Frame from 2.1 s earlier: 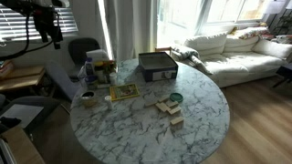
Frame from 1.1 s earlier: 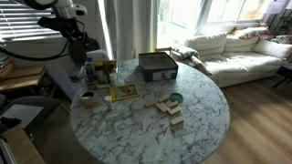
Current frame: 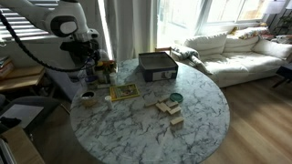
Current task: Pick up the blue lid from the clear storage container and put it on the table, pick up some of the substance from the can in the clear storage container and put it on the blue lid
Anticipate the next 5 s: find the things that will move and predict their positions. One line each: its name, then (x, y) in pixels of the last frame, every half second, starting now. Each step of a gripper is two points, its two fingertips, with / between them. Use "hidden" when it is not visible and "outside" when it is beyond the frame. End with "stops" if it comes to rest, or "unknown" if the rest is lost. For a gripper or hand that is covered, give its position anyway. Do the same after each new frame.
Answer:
gripper: (97, 65)/(83, 63) (96, 70)/(82, 69) (96, 75)/(83, 73) (97, 76)/(84, 74) (99, 78)/(86, 76) (100, 79)/(88, 78) (98, 80)/(91, 79) (97, 79)/(97, 79) (99, 78)/(98, 78) (101, 79)/(93, 78) (101, 81)/(88, 79)

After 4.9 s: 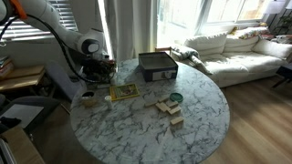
blue lid: (91, 79) (91, 79) (91, 78) (91, 78) (90, 76) (91, 71) (96, 60) (107, 73) (116, 89) (121, 102) (121, 110)
gripper: (101, 81)/(88, 79) (97, 80)/(91, 79) (97, 78)/(96, 78) (96, 78)/(96, 78) (96, 75)/(96, 75) (97, 68)/(96, 68) (100, 55)/(100, 55) (112, 63)/(111, 63) (117, 87)/(116, 87) (121, 102)/(121, 101) (120, 109)/(118, 106)

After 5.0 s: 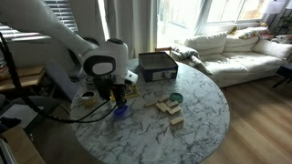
gripper: (120, 109)/(118, 106) (123, 93)/(116, 87) (102, 69)/(91, 66) (95, 67)/(83, 65) (94, 68)/(83, 65) (88, 69)/(82, 67) (89, 74)/(84, 72) (89, 76)/(86, 74) (90, 78)/(88, 76) stops

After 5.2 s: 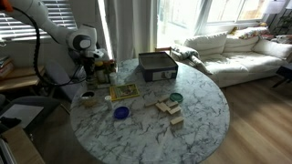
gripper: (90, 79)/(88, 78) (88, 80)/(88, 79) (89, 80)/(88, 79) (89, 81)/(88, 80) (90, 81)/(89, 80) (91, 81)/(90, 80) (92, 81)/(90, 80) (91, 81)/(91, 80) (92, 81)/(91, 80) (95, 79)/(94, 78) (95, 73)/(94, 73)

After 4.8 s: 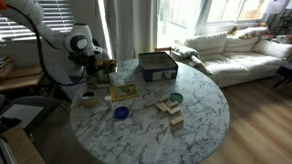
small bit of substance: hidden (94, 70) (92, 61) (91, 61) (90, 61) (98, 73) (107, 88) (113, 96) (118, 102) (123, 108) (123, 110)
gripper: (95, 76)/(94, 76) (95, 70)/(94, 69) (94, 62)/(93, 61) (91, 59)/(89, 58) (90, 60)/(89, 59) (98, 66)/(97, 66) (108, 87)/(107, 87) (117, 100)/(116, 99) (118, 107)/(117, 106) (122, 109)/(121, 108) (122, 112)/(121, 108)

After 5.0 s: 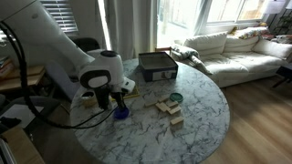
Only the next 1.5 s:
gripper: (122, 112)/(121, 108) (126, 111)/(121, 102) (130, 101)/(125, 91) (121, 89)/(116, 79)

